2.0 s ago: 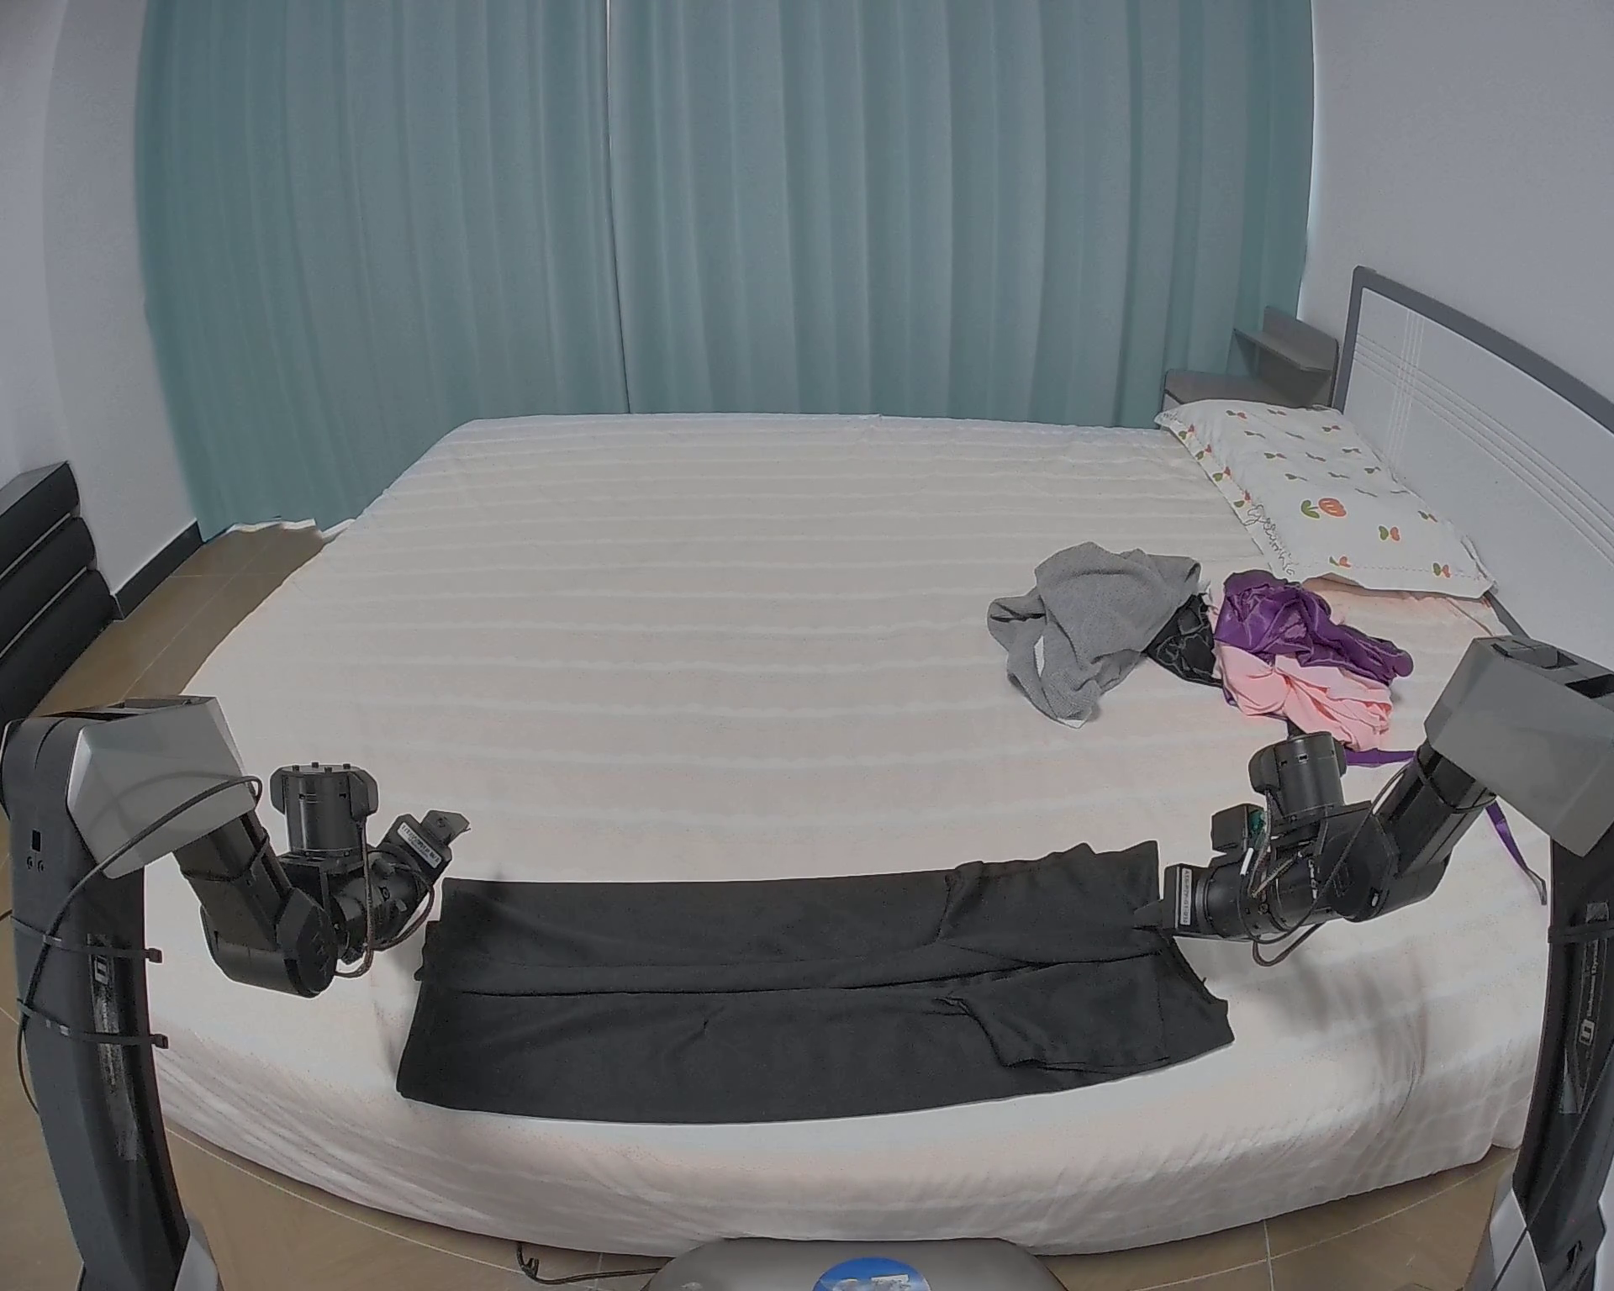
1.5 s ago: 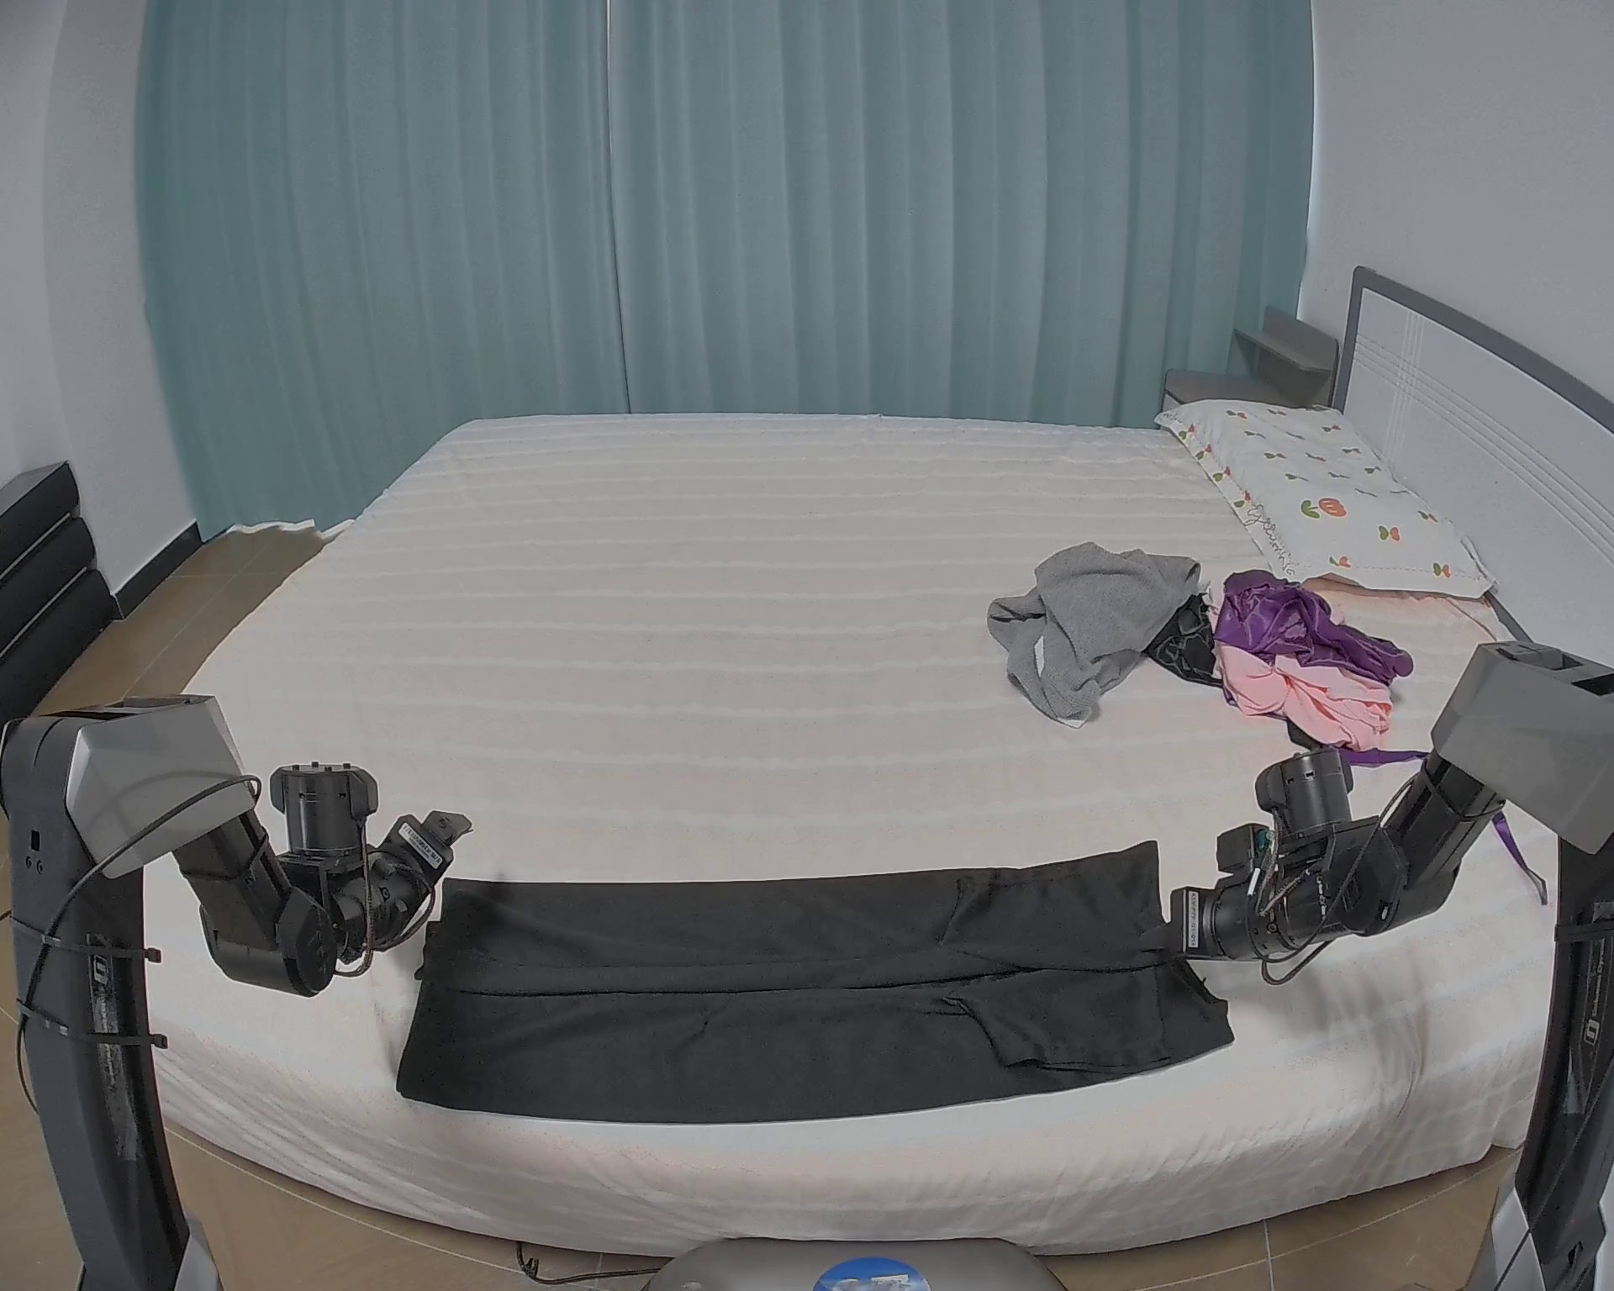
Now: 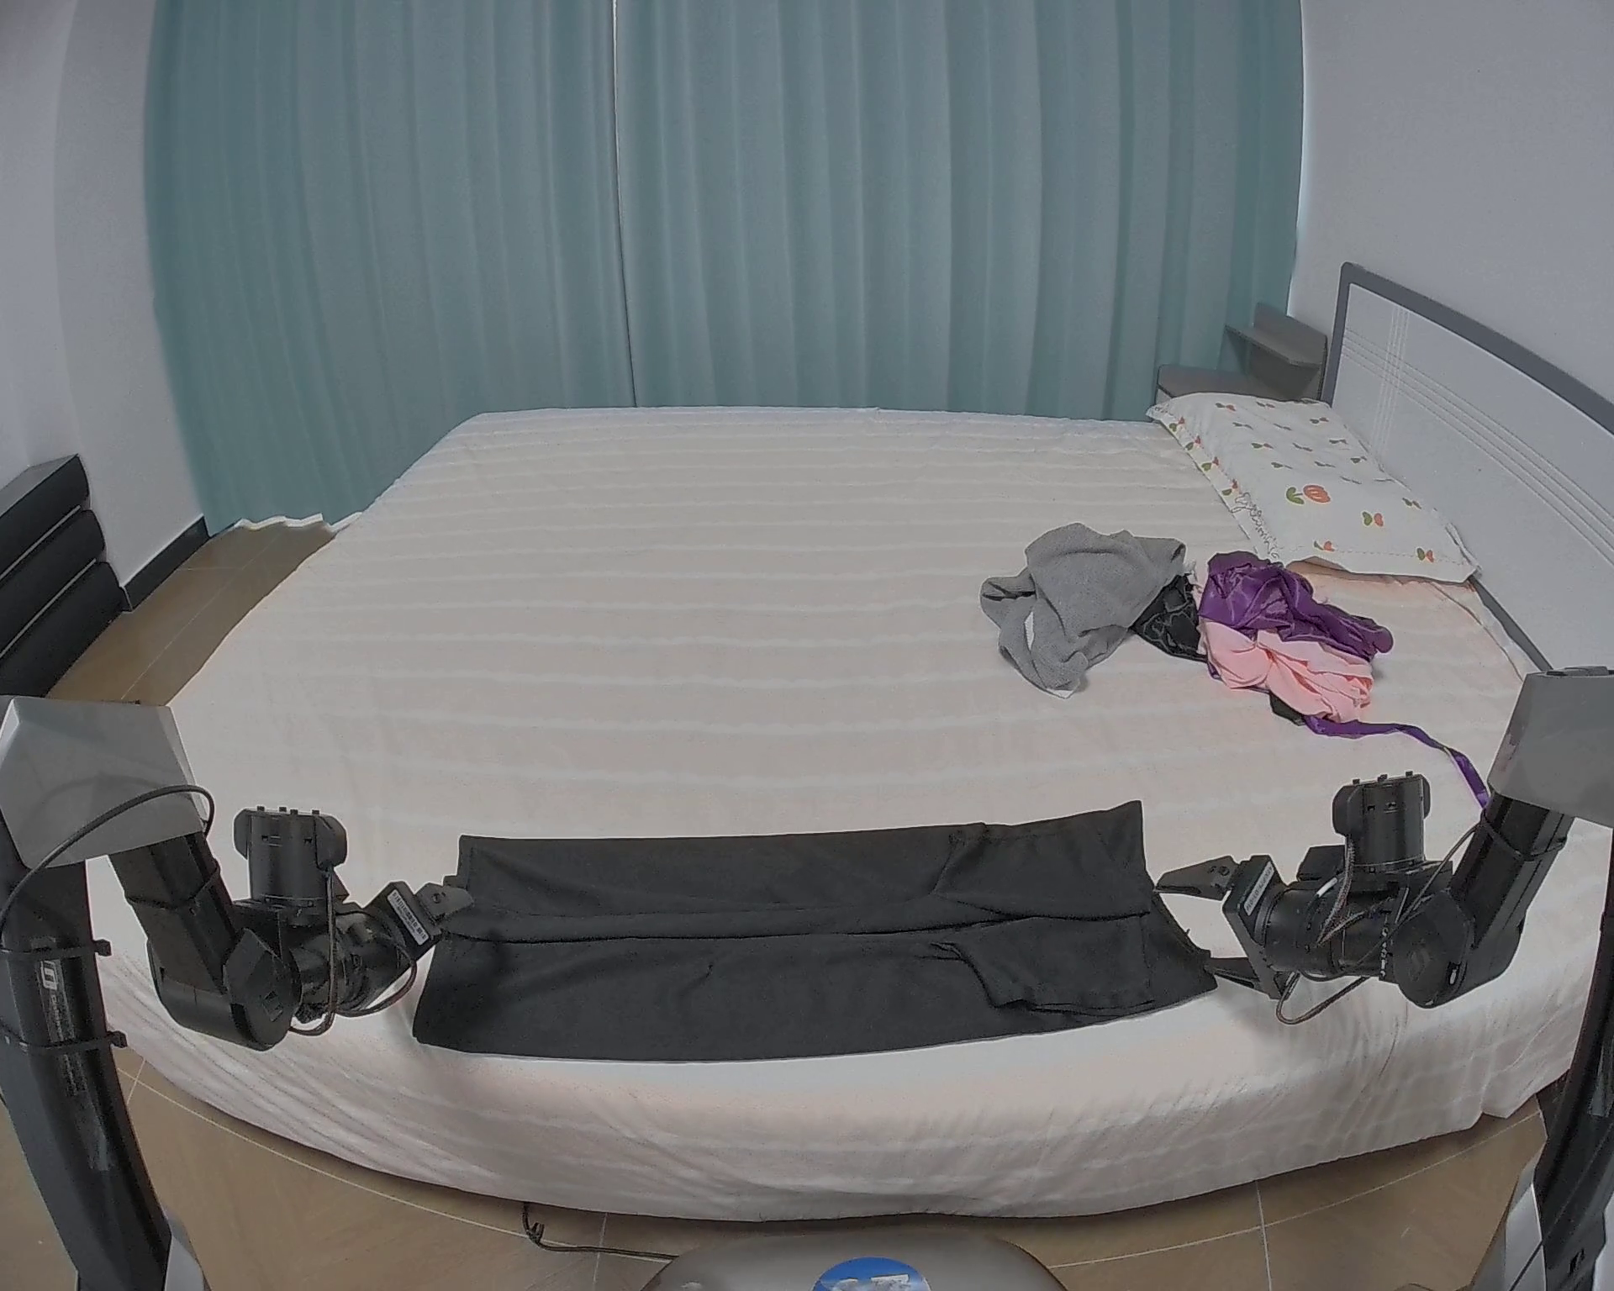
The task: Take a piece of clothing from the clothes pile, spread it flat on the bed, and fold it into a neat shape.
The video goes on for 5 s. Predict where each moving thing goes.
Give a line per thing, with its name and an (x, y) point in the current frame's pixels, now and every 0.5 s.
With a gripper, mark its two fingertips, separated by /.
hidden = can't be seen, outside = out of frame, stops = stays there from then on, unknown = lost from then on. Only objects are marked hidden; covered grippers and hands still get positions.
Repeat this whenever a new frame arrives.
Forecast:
black trousers: (810, 938) (810, 935) (812, 968) (812, 988) (812, 988) (812, 988) (812, 988) (812, 986) (811, 976) (810, 965) (802, 957)
robot's left gripper: (396, 966)/(466, 903) (406, 910)/(471, 843) (405, 915)/(468, 846) (395, 916)/(463, 852) (403, 911)/(478, 858) (423, 952)/(504, 907) (423, 977)/(510, 943) (461, 977)/(491, 966) (464, 964)/(471, 961) (464, 942)/(472, 939) (477, 925)/(484, 921)

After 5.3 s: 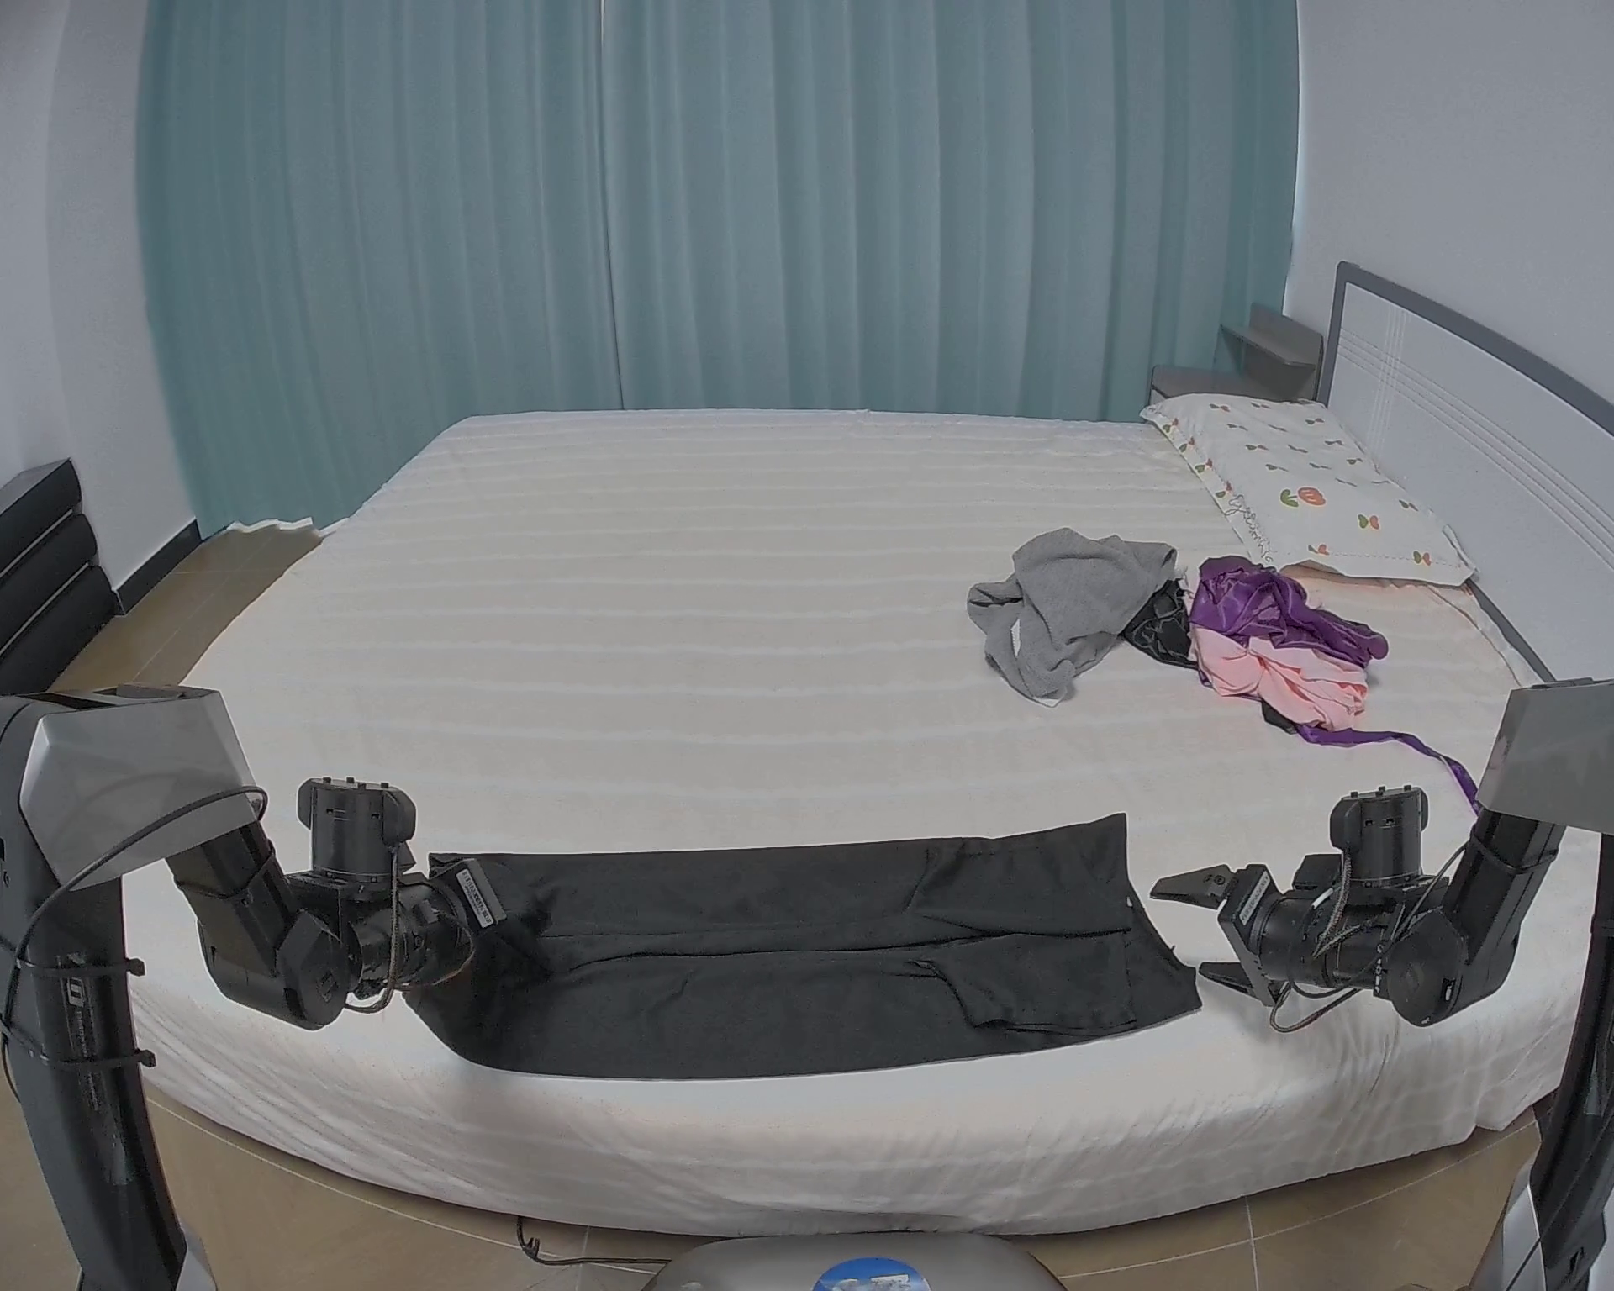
black trousers: (797, 953) (772, 953) (710, 951) (671, 957) (662, 961) (664, 959) (665, 957) (691, 956) (794, 961) (915, 963) (933, 969)
robot's left gripper: (485, 908)/(492, 904) (529, 885)/(537, 881) (618, 850)/(627, 847) (708, 845)/(718, 842) (733, 856)/(816, 828) (678, 880)/(794, 838) (571, 941)/(658, 865) (539, 980)/(612, 897) (540, 984)/(613, 902) (542, 988)/(616, 908) (541, 992)/(619, 916)
robot's right gripper: (1157, 892)/(1204, 967) (1157, 893)/(1204, 968) (1157, 893)/(1204, 968) (1156, 894)/(1203, 969) (1156, 896)/(1203, 971) (1156, 896)/(1204, 971) (1156, 896)/(1203, 971) (1147, 899)/(1198, 971) (1076, 921)/(1151, 981) (985, 967)/(1093, 980) (974, 980)/(1089, 968)

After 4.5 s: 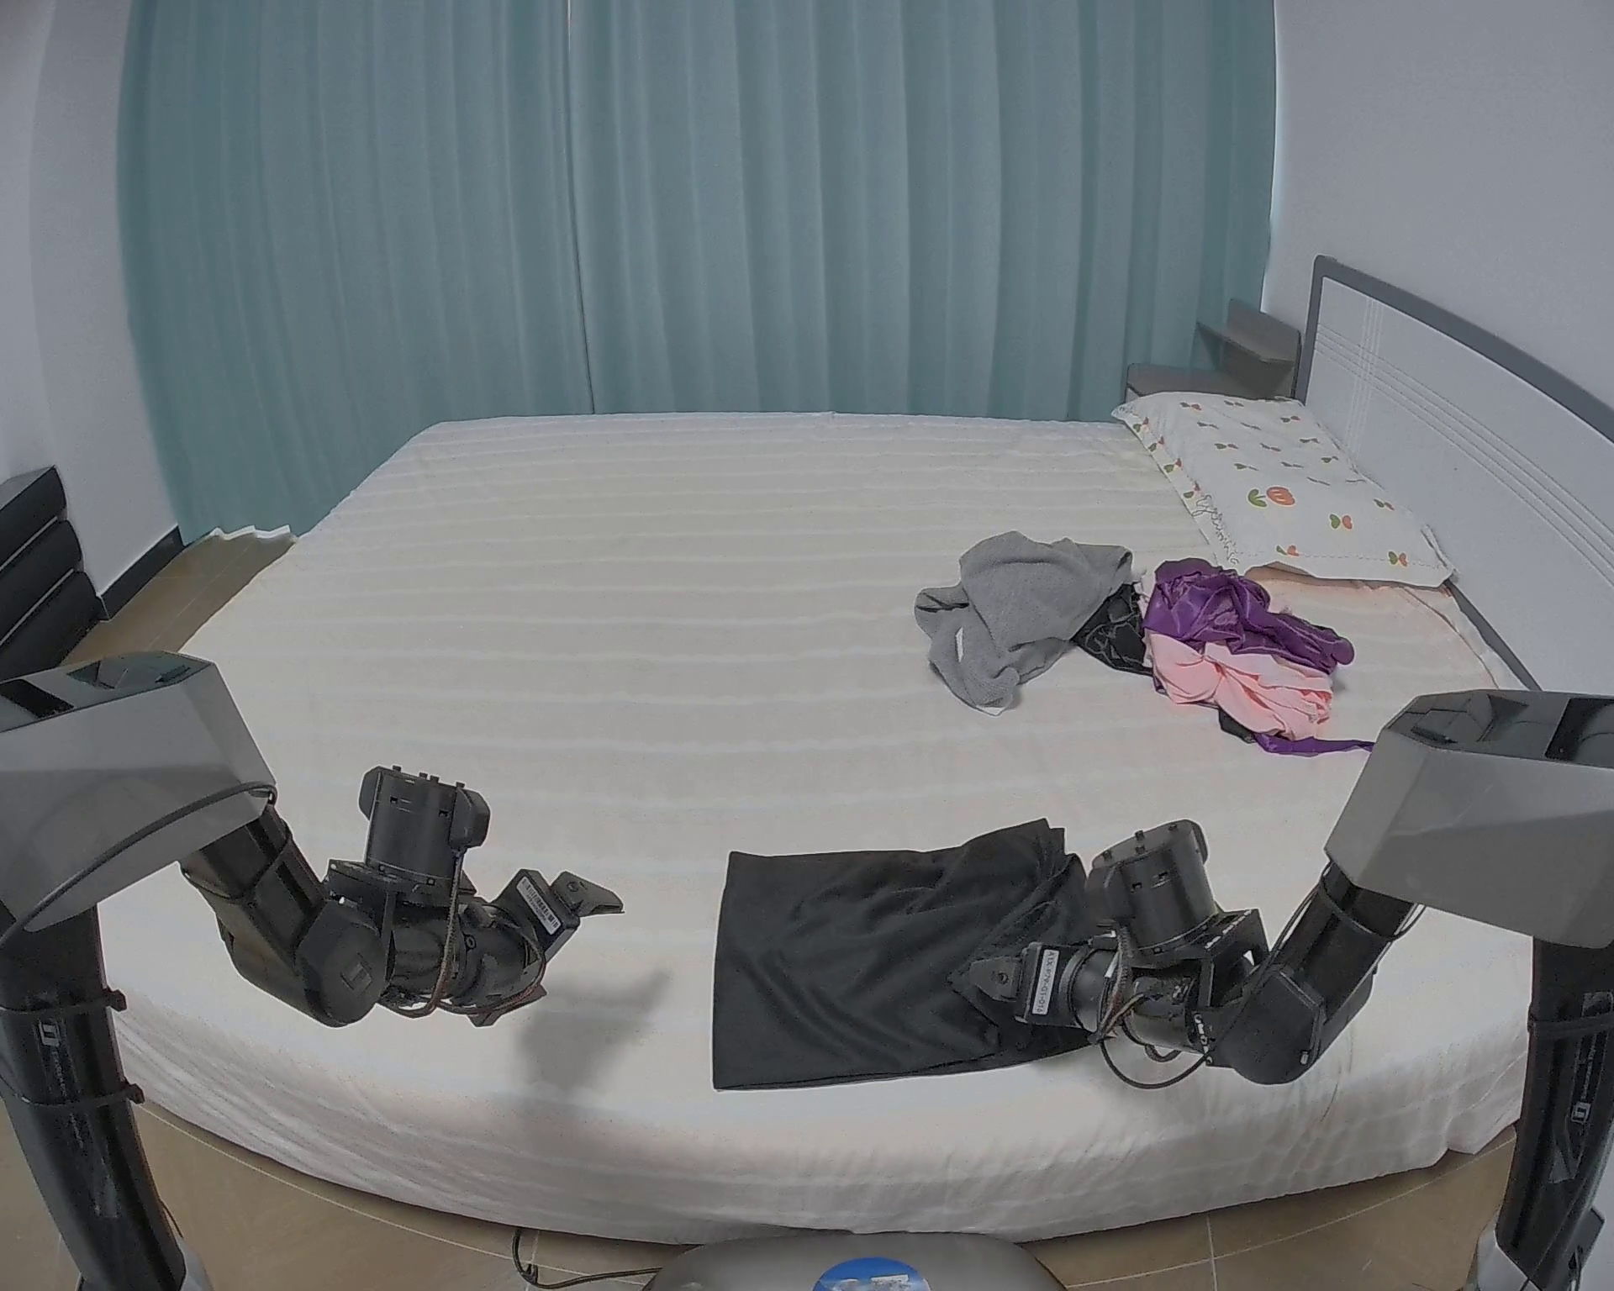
black trousers: (915, 963) (933, 969) (941, 971) (942, 971) (943, 971) (943, 971) (950, 972) stops
robot's right gripper: (985, 967)/(1093, 980) (974, 980)/(1089, 968) (1018, 985)/(1133, 973) (1101, 993)/(1212, 989) (1127, 975)/(1228, 986) (1118, 991)/(1169, 999) (1175, 1026)/(1180, 1027) (1117, 961)/(1203, 991) (1064, 818)/(1142, 863) (1046, 821)/(1112, 860) (1098, 838)/(1102, 841)

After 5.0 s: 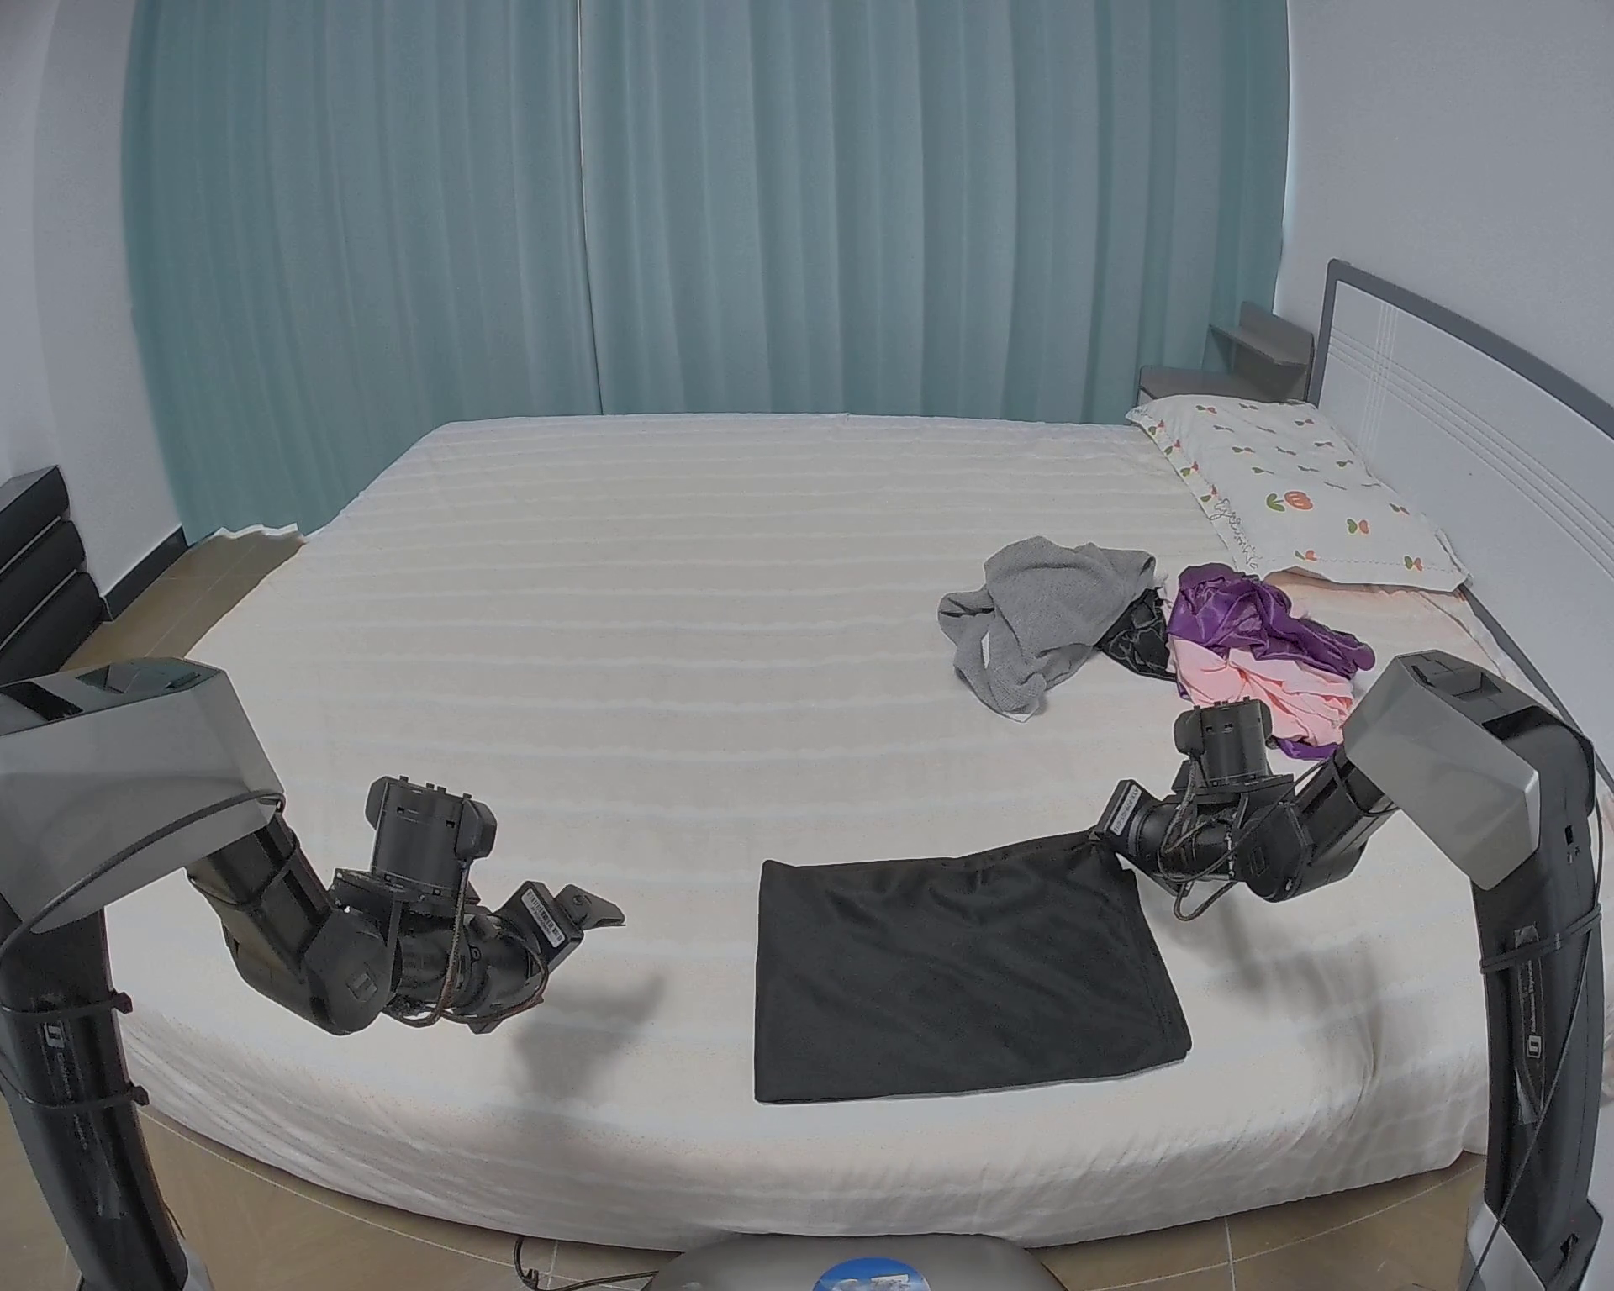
black trousers: (958, 971) (960, 971) (961, 970) (962, 969) (963, 969) (964, 969) (965, 970) (966, 971) (966, 971) (963, 955) (946, 929)
robot's left gripper: (539, 996)/(618, 920) (538, 993)/(616, 916) (538, 994)/(616, 918) (538, 994)/(616, 918) (542, 959)/(614, 878) (623, 892)/(700, 814) (677, 893)/(760, 823) (679, 901)/(761, 832) (672, 913)/(754, 844) stops
robot's right gripper: (1098, 838)/(1102, 841) (1115, 837)/(1119, 841) (1072, 798)/(1129, 861) (1094, 836)/(1097, 839) (1135, 823)/(1138, 827) (1138, 821)/(1141, 825) (1152, 821)/(1155, 824) (1151, 826)/(1160, 836) (1132, 877)/(1192, 933) (1144, 987)/(1212, 1017) (1122, 961)/(1189, 1000)

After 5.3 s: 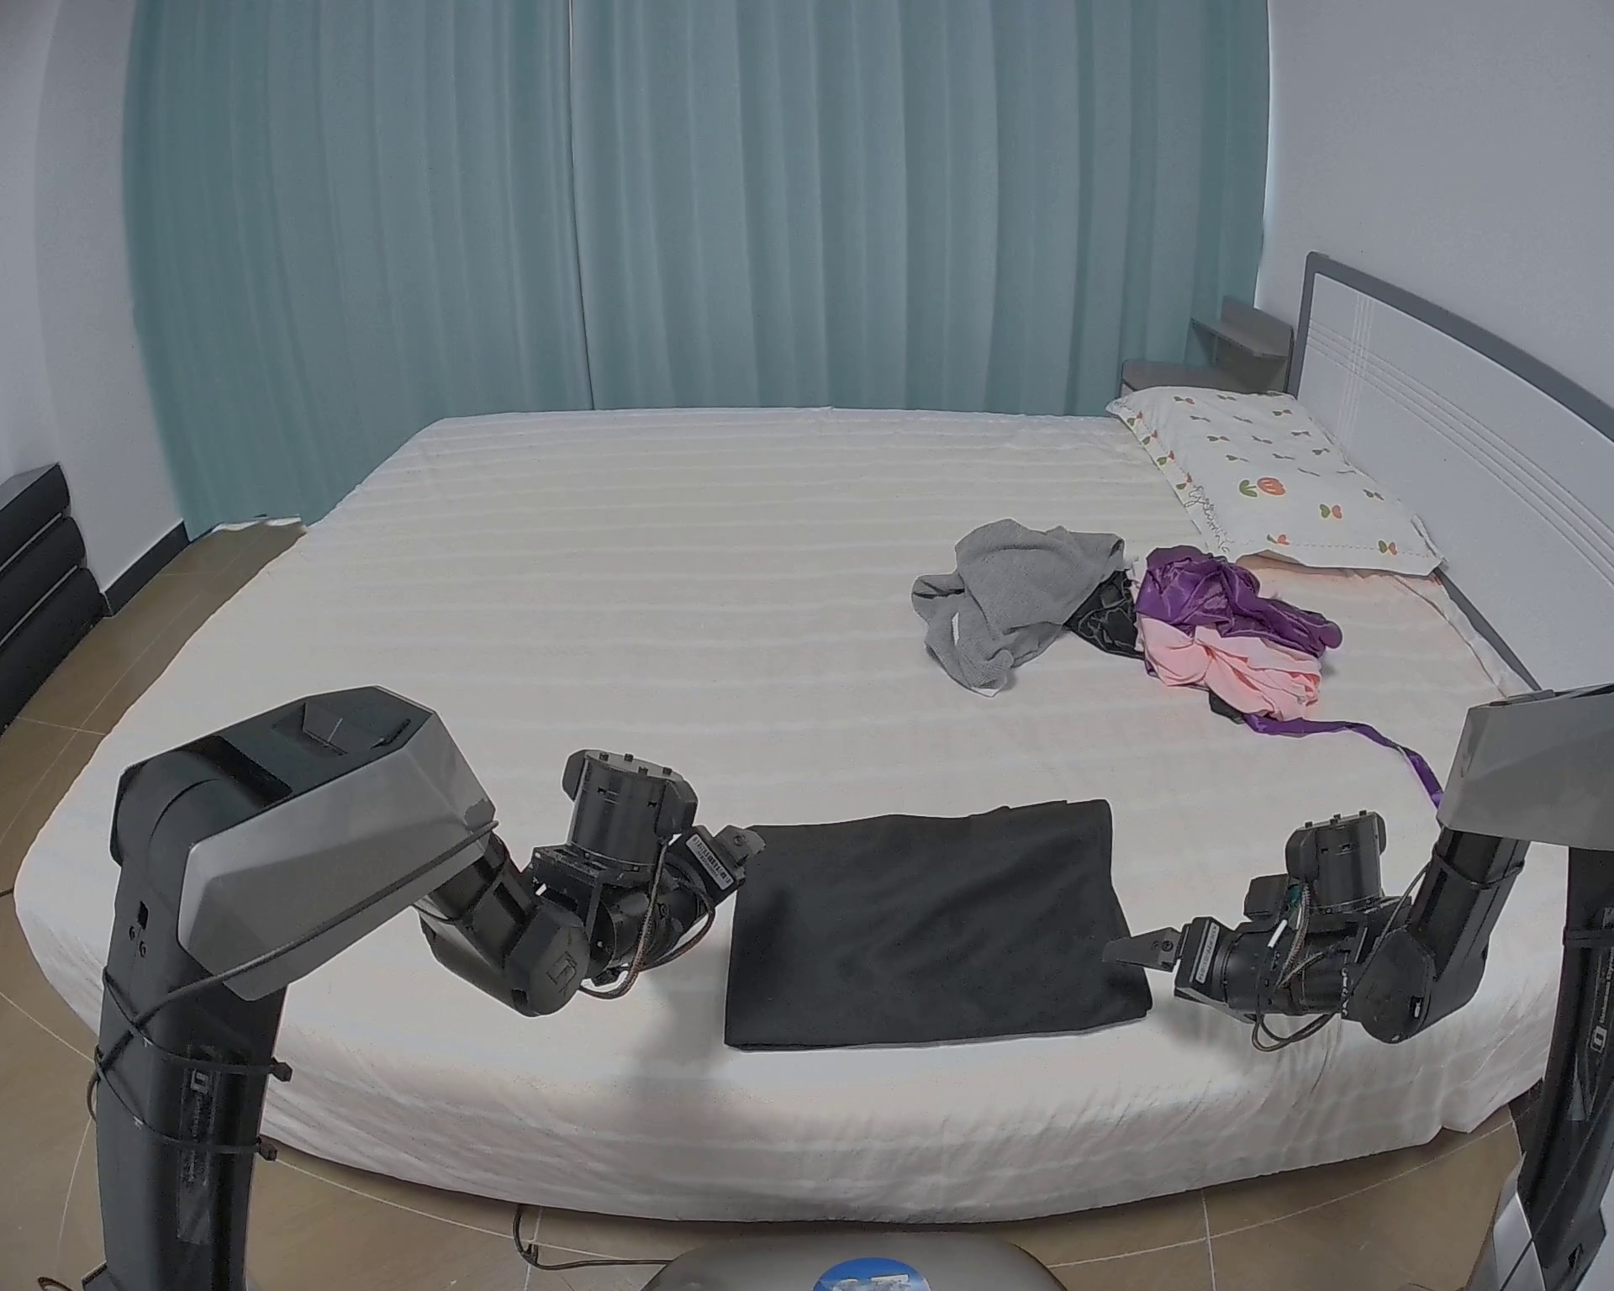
black trousers: (928, 928) (920, 938) (923, 938) (925, 938) (925, 944) (922, 967) (904, 976) (890, 983) stops
robot's left gripper: (666, 915)/(749, 845) (667, 914)/(749, 844) (666, 914)/(748, 844) (666, 914)/(748, 844) (665, 915)/(747, 845) (665, 929)/(748, 860) (670, 947)/(758, 879) (645, 946)/(741, 891) (654, 962)/(758, 925) (666, 964)/(768, 932) (706, 954)/(713, 951)
robot's right gripper: (1108, 953)/(1178, 989) (1076, 971)/(1150, 1002) (1119, 1002)/(1124, 1003) (1127, 998)/(1140, 1003) (1111, 939)/(1180, 984) (1125, 904)/(1188, 960) stops

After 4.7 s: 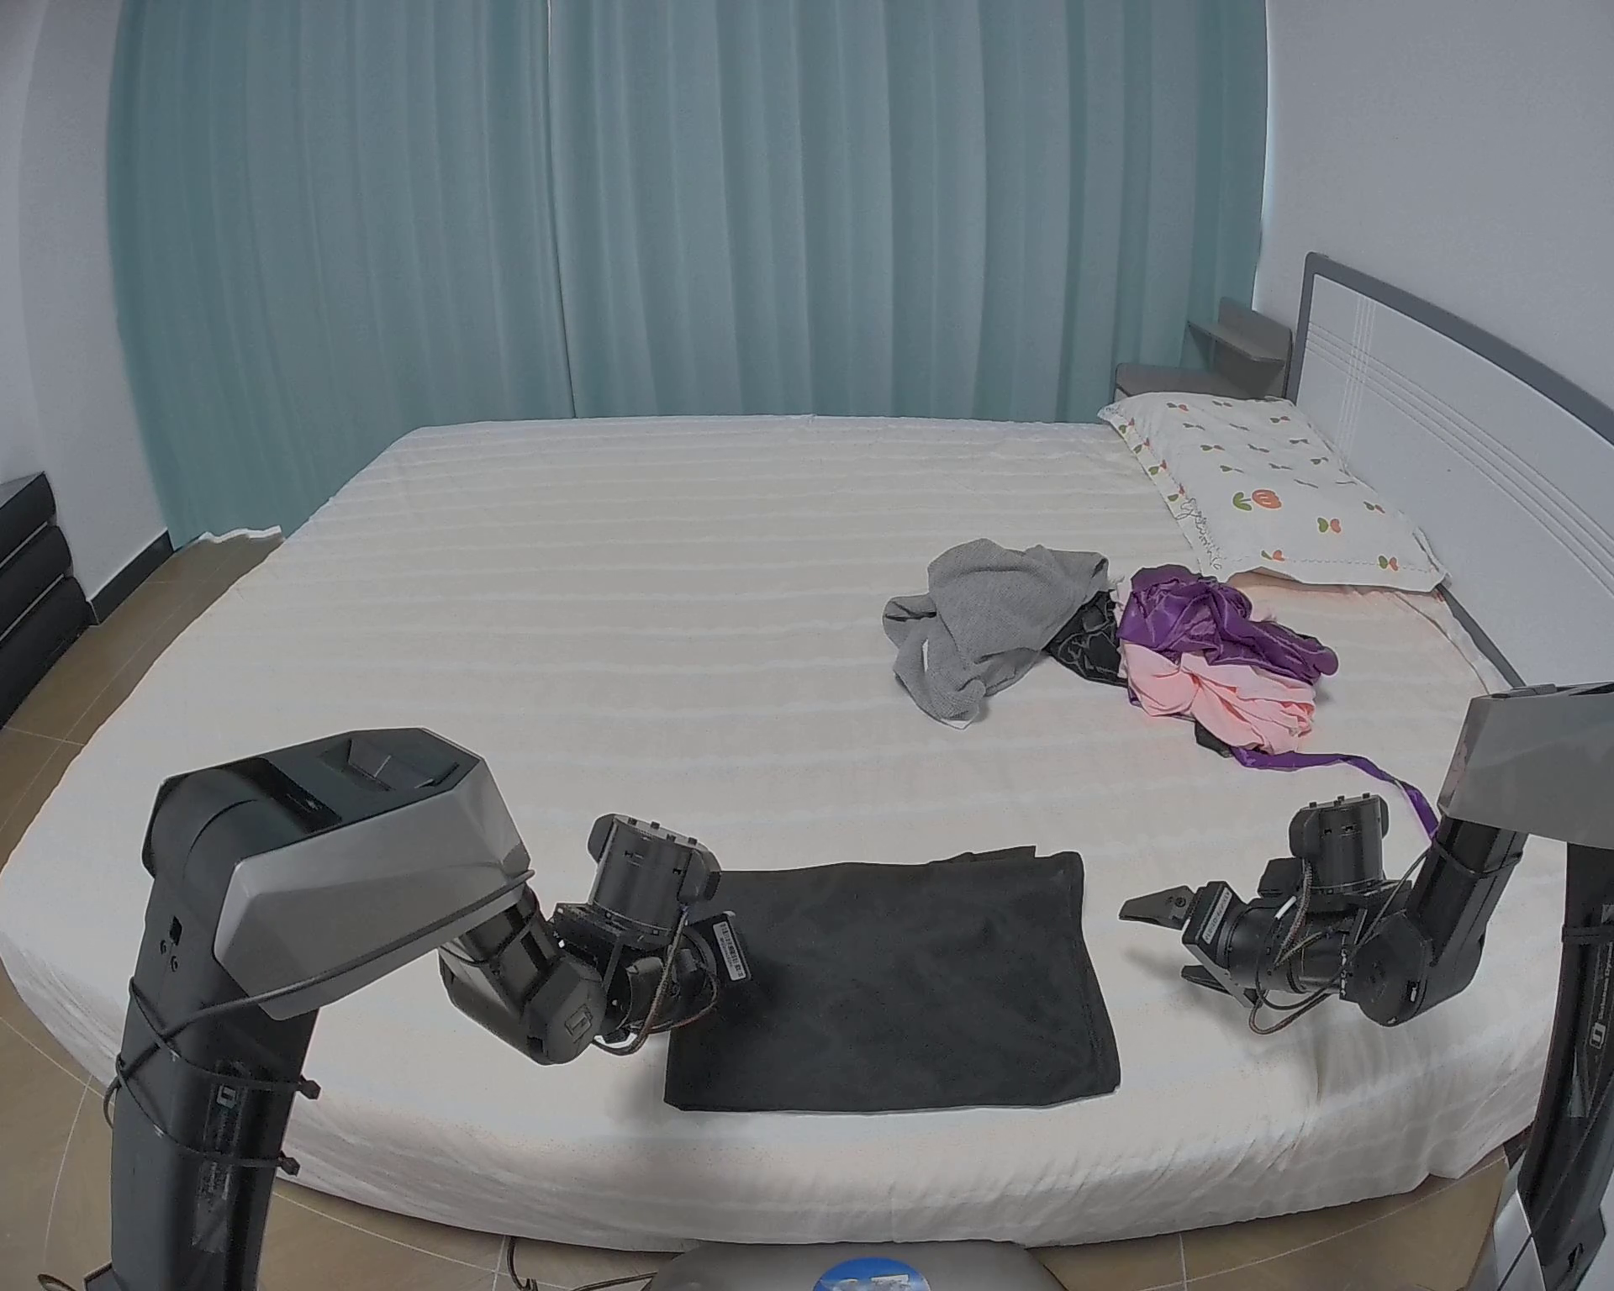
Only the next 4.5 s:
black trousers: (890, 983) (883, 983) (878, 983) (875, 983) (880, 983) (882, 985) (880, 991) (878, 996) (882, 1009) (887, 1017)
robot's left gripper: (695, 960)/(732, 948) (700, 954)/(707, 951) (694, 955)/(701, 951) (692, 949)/(699, 946) (688, 942)/(695, 938) (681, 945)/(688, 941) (677, 945)/(684, 941) (678, 950)/(684, 945) (683, 969)/(690, 964) (641, 986)/(734, 926)

